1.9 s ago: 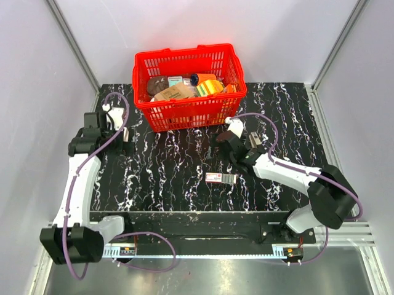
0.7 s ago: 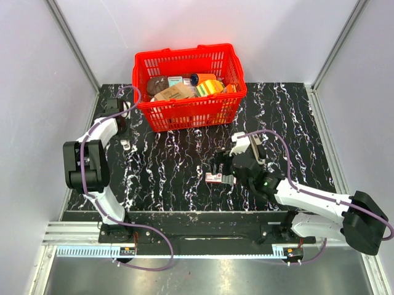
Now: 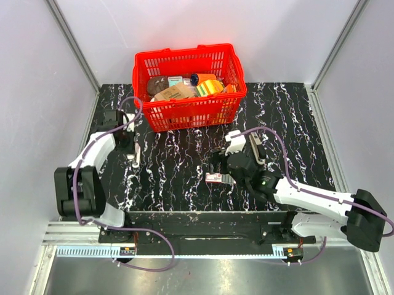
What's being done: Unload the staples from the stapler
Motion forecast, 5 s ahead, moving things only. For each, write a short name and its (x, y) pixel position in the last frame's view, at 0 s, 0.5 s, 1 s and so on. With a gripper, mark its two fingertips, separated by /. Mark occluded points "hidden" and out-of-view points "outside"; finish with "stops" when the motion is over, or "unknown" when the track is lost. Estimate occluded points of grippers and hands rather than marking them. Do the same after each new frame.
small white stapler: (135, 155) (152, 168) (156, 168) (157, 168) (157, 168) (157, 168) (158, 169) (158, 170) (161, 164) (163, 159) (161, 161)
robot's left gripper: (129, 153)/(134, 153) (146, 163)/(151, 165) (149, 166)/(165, 173) (127, 144)/(148, 150) (103, 150)/(123, 151) (104, 158)/(122, 158) (104, 159)/(122, 160) (104, 160)/(124, 162) (123, 160)/(139, 167) (137, 165)/(150, 176) (138, 167)/(147, 178)
robot's right gripper: (208, 158)/(226, 153) (207, 163)/(225, 158) (202, 163)/(223, 158) (195, 157)/(201, 155) (161, 161)/(178, 157) (153, 167)/(169, 164) (149, 168)/(163, 165) (155, 169)/(161, 168) (168, 164)/(174, 165) (165, 158)/(170, 160) (163, 159)/(168, 161)

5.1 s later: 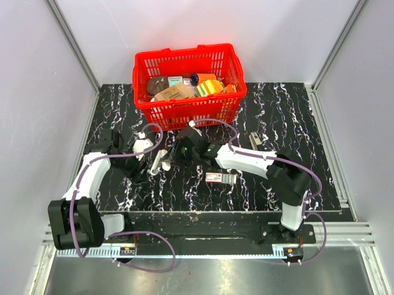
small white stapler: (159, 162) (157, 161) (155, 164) (154, 165) (156, 169) (158, 171) (158, 170) (152, 160) (154, 164) (152, 168) (144, 167)
robot's left gripper: (140, 170)/(148, 180) (143, 173)/(148, 181) (146, 176)/(147, 179) (142, 175)/(143, 177) (131, 170)/(132, 171) (130, 164)/(131, 166) (128, 160)/(128, 162) (138, 165)/(142, 174) (111, 133)/(130, 141) (114, 139)/(133, 146) (117, 145)/(135, 151)
robot's right gripper: (163, 160)/(168, 163) (159, 159)/(163, 162) (159, 162)/(163, 166) (156, 166)/(160, 169) (153, 171)/(158, 172) (157, 174)/(161, 173) (156, 173)/(160, 172) (151, 162)/(155, 161) (157, 166)/(161, 165) (154, 170)/(159, 168) (141, 168)/(148, 166)

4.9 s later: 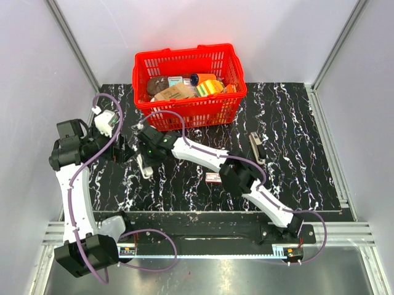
beige and black stapler: (257, 148) (257, 148) (257, 148) (257, 148) (257, 148) (252, 149) (220, 147) (193, 150) (181, 150) (179, 146) (179, 144)
robot's left gripper: (117, 144)/(135, 152) (119, 146)/(136, 150) (125, 146)/(142, 153) (127, 149)/(144, 157) (128, 151)/(144, 159) (129, 151)/(145, 160) (143, 156)/(157, 167) (153, 160)/(165, 171) (166, 164)/(176, 176) (171, 161)/(178, 171) (171, 166)/(172, 166)
robot's right gripper: (145, 168)/(149, 166) (151, 173)/(166, 167) (226, 131)/(246, 133) (247, 141)/(266, 143) (252, 144)/(263, 145) (254, 147)/(256, 147) (223, 144)/(225, 145) (196, 150)/(199, 150) (183, 147)/(186, 148) (182, 146)/(185, 147) (180, 148)/(182, 150)

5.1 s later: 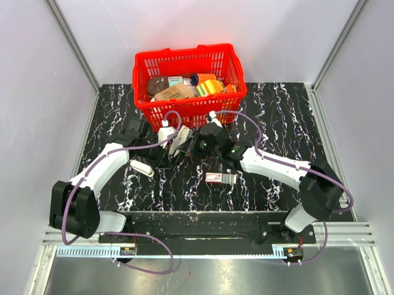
beige and black stapler: (179, 143) (180, 142) (177, 139) (178, 142) (187, 149) (189, 155) (186, 156) (178, 159) (175, 159) stops
robot's left gripper: (171, 166)/(171, 167) (171, 164)/(172, 165) (169, 160)/(170, 160) (164, 158)/(164, 159) (159, 156)/(160, 157) (156, 155)/(157, 156) (157, 152)/(158, 154) (177, 165)/(177, 166) (173, 155)/(175, 160) (163, 167)/(166, 176) (157, 169)/(160, 177)
robot's right gripper: (179, 149)/(182, 150) (172, 149)/(179, 152) (170, 153)/(174, 155) (173, 160)/(177, 161) (188, 169)/(192, 169) (203, 176)/(208, 175) (207, 174)/(212, 174) (189, 143)/(189, 143) (201, 153)/(203, 153) (213, 167)/(215, 167) (194, 171)/(194, 171)

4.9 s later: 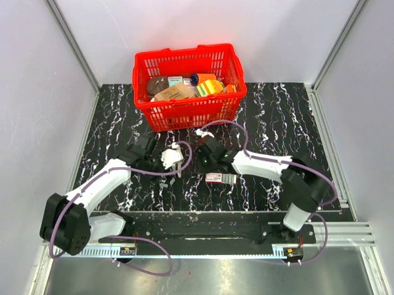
grey staple strip: (164, 185) (164, 185) (164, 185) (164, 185) hidden hidden hidden hidden hidden hidden (204, 171)
robot's left gripper: (159, 170)/(162, 178) (150, 164)/(155, 171) (149, 164)/(155, 174) (158, 177)/(161, 192) (164, 178)/(165, 191) (166, 175)/(167, 188) (168, 178)/(168, 188) (168, 177)/(168, 187) (165, 187)/(165, 189) (178, 155)/(179, 157) (191, 125)/(192, 126)
robot's right gripper: (196, 171)/(196, 171) (186, 177)/(186, 177) (180, 175)/(180, 175) (179, 169)/(181, 168) (200, 157)/(214, 154) (208, 159)/(220, 158) (211, 160)/(220, 159) (212, 158)/(219, 158) (214, 158)/(219, 158) (211, 156)/(219, 156) (200, 140)/(208, 137)

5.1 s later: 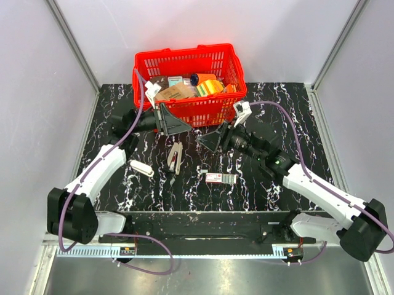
robot's left gripper: (191, 126)/(191, 127) (189, 140)/(193, 147) (191, 155)/(194, 164) (173, 144)/(178, 154) (160, 150)/(167, 160) (148, 153)/(156, 164) (139, 153)/(151, 167) (138, 154)/(151, 167) stops
robot's right gripper: (198, 138)/(205, 136) (214, 148)/(223, 148) (218, 162)/(226, 161) (219, 165)/(226, 164) (218, 166)/(225, 165) (219, 167)/(225, 166) (216, 176)/(223, 175) (210, 168)/(219, 165) (201, 172)/(208, 164) stops

